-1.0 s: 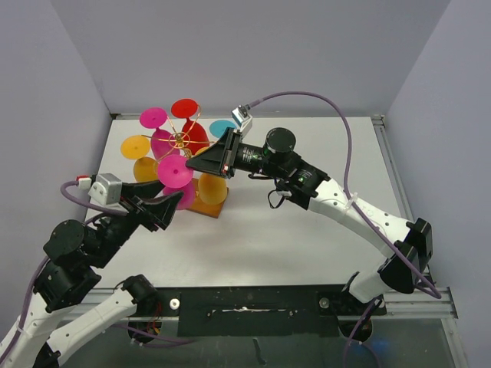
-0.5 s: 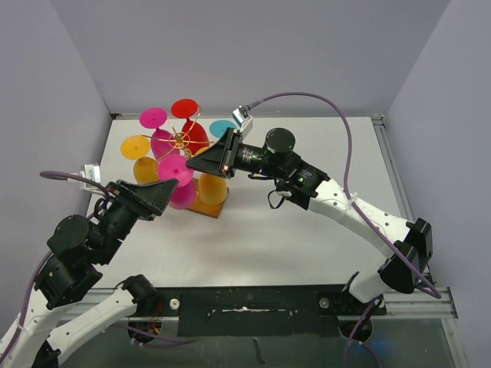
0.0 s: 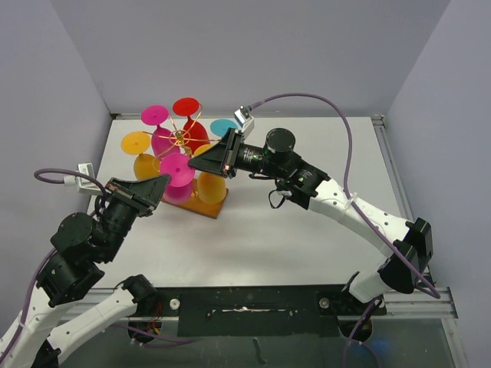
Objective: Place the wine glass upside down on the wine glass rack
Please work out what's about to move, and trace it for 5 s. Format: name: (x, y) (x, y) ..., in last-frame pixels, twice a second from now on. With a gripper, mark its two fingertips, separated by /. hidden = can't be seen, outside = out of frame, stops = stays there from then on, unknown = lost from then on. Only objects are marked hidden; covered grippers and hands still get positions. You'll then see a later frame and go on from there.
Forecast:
pink wine glass: (177, 180) (181, 176) (180, 174) (179, 169) (174, 168) (169, 167) (163, 172) (157, 177) (163, 182) (167, 193) (167, 189)
robot's left gripper: (169, 174)/(170, 174) (174, 171)/(174, 170) (170, 167)/(171, 166) (173, 160)/(174, 159) (165, 160)/(165, 159) (157, 161)/(157, 160) (152, 164)/(152, 163) (144, 170)/(143, 169) (150, 175)/(150, 174) (158, 177)/(159, 173) (159, 184)/(160, 174)
robot's right gripper: (189, 163)/(190, 164) (192, 157)/(196, 163) (201, 153)/(206, 160) (216, 148)/(221, 154) (226, 145)/(231, 151) (230, 145)/(236, 151) stops

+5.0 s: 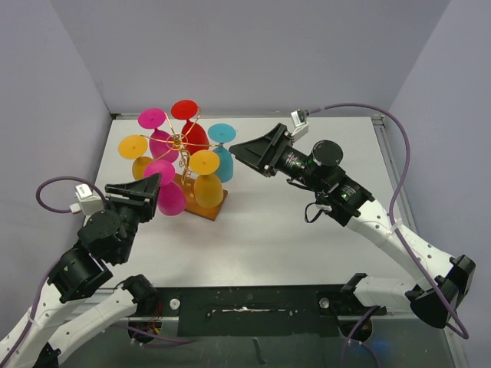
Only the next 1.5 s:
robot's left gripper: (159, 184)/(160, 174) (168, 190)/(172, 182) (134, 189)/(148, 186) (83, 196)/(100, 193)
robot's right gripper: (231, 148)/(237, 154) (240, 157)/(251, 163) (302, 173)/(332, 183) (338, 174)/(372, 185)

